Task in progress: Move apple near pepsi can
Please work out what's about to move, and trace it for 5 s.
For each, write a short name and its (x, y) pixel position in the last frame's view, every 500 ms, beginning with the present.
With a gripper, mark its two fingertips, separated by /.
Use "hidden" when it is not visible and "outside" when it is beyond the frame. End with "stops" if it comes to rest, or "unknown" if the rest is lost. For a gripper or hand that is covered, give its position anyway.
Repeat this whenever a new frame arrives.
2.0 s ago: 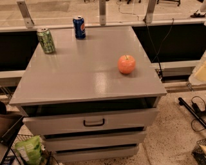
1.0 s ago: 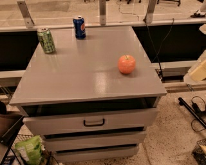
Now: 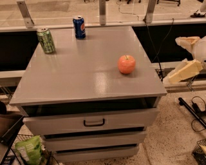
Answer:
robot gripper: (165, 81)/(177, 40) (155, 77)/(167, 39) (146, 75)/(156, 41) (140, 76)/(148, 45) (138, 77)/(144, 48) (134, 78)/(140, 49) (130, 79)/(136, 52) (128, 76)/(134, 51) (126, 74)/(131, 53) (123, 71)/(128, 54) (121, 70)/(127, 54)

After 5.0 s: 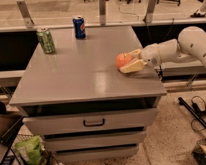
red apple: (125, 62) (124, 61) (123, 57) (122, 45) (122, 34) (117, 26) (106, 23) (99, 30) (97, 35) stops
robot gripper: (121, 70)/(127, 54) (120, 69)/(126, 53) (119, 65)/(125, 49) (118, 53)/(124, 39) (117, 42)/(123, 28) (112, 33)/(118, 20) (100, 30)/(107, 18) (93, 37)/(99, 25) (92, 40)/(98, 30) stops

